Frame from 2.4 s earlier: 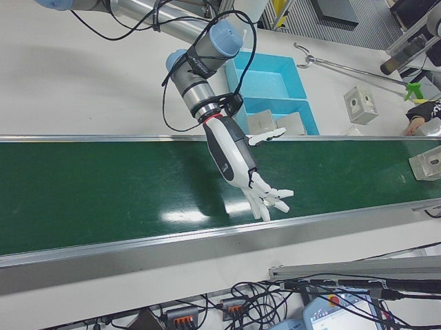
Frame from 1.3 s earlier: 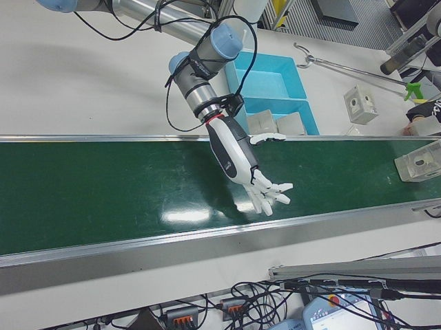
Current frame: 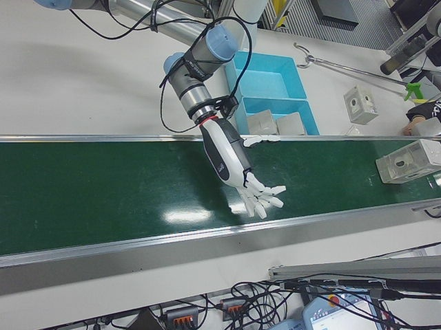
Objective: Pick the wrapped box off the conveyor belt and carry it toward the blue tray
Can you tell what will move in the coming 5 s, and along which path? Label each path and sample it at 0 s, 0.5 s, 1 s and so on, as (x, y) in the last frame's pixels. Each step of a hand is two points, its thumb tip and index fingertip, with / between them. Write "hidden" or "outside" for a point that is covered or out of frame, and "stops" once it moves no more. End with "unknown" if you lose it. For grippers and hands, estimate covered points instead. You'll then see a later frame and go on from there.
plastic-wrapped white box: (411, 162) (404, 162) (397, 162) (389, 162) (380, 162) (372, 163) (363, 163) (353, 164) (343, 164) (333, 164) (323, 165)
plastic-wrapped white box: (427, 131) (423, 130) (420, 130) (417, 132) (416, 134) (416, 134) (417, 133) (420, 132) (423, 131) (425, 130) (428, 129)
white five-fingered robot hand: (280, 138)/(285, 188) (277, 141)/(281, 189) (273, 144)/(277, 191) (270, 146)/(273, 192) (268, 148)/(271, 194) (268, 149)/(270, 196) (268, 148)/(270, 197) (273, 144)/(276, 195) (277, 141)/(283, 194) (280, 138)/(287, 193) (280, 139)/(287, 194)

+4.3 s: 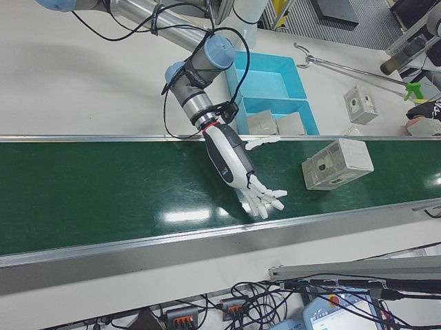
plastic-wrapped white box: (338, 164) (327, 165) (317, 165) (305, 166) (295, 165) (285, 165) (283, 159) (303, 139) (329, 116) (346, 96) (357, 78)
white five-fingered robot hand: (280, 138)/(287, 192) (280, 139)/(287, 193) (280, 139)/(287, 194) (280, 139)/(286, 194) (281, 140)/(286, 193) (280, 141)/(285, 190) (278, 140)/(286, 182) (287, 125)/(302, 158) (311, 108)/(329, 137) (328, 89)/(349, 117) (339, 72)/(361, 100)
human hand: (411, 123)/(406, 129) (414, 126)/(406, 129) (417, 128)/(406, 130) (416, 126)/(405, 129) (419, 127)/(410, 131) (420, 128)/(410, 131) (416, 127)/(405, 129) (413, 125)/(405, 130) (418, 128)/(409, 130) (422, 128)/(408, 131) (423, 128)/(406, 132)

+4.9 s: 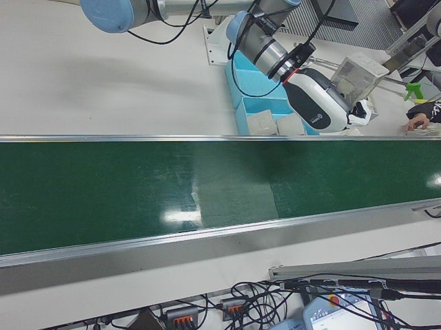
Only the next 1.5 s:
plastic-wrapped white box: (358, 80) (356, 72) (355, 64) (354, 56)
white five-fingered robot hand: (340, 74)/(362, 102) (339, 62)/(360, 93) (337, 50)/(358, 84) (336, 38)/(356, 75)

